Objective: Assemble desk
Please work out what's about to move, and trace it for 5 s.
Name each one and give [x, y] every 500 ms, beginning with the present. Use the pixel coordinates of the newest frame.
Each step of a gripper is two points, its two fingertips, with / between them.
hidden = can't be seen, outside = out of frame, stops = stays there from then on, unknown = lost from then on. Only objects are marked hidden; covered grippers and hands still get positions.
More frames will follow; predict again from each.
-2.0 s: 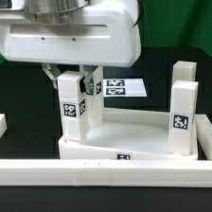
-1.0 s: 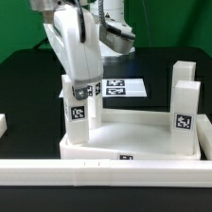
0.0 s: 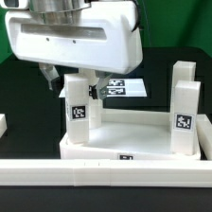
white desk leg: [77, 110] [77, 110] [77, 110] [75, 110] [73, 110] [76, 111] [79, 112] [83, 113] stops
white desk top with legs: [132, 128] [132, 128] [132, 128] [131, 128] [131, 128] [134, 129] [136, 128] stops
gripper: [63, 89]/[96, 97] [56, 94]/[100, 94] [56, 96]/[92, 92] [65, 95]/[84, 93] [63, 94]/[82, 95] [66, 94]/[81, 97] [72, 94]/[77, 99] [73, 92]/[79, 103] [63, 93]/[90, 101] [63, 95]/[104, 98] [60, 97]/[105, 95]

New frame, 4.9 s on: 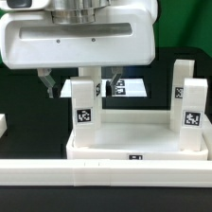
gripper: [61, 96]/[106, 95] [66, 97]/[96, 95] [72, 97]/[91, 97] [74, 96]/[88, 99] [77, 95]/[83, 101] [81, 95]/[81, 102] [73, 92]/[92, 104] [71, 94]/[106, 101] [65, 97]/[108, 98] [64, 97]/[102, 96] [73, 97]/[93, 96]

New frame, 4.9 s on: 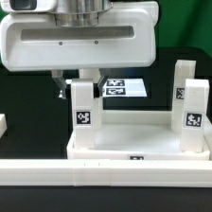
white desk leg: [83, 115] [83, 115] [85, 115] [87, 115] [87, 115] [87, 115] [87, 115] [86, 115] [85, 115] [81, 114] [78, 113]
gripper: [73, 97]/[93, 96] [74, 96]/[93, 97] [81, 95]/[93, 100] [85, 95]/[91, 101] [76, 93]/[103, 103] [70, 95]/[112, 100] [65, 98]/[110, 96] [62, 99]/[105, 95] [74, 98]/[93, 96] [71, 96]/[90, 98] [70, 94]/[87, 98]

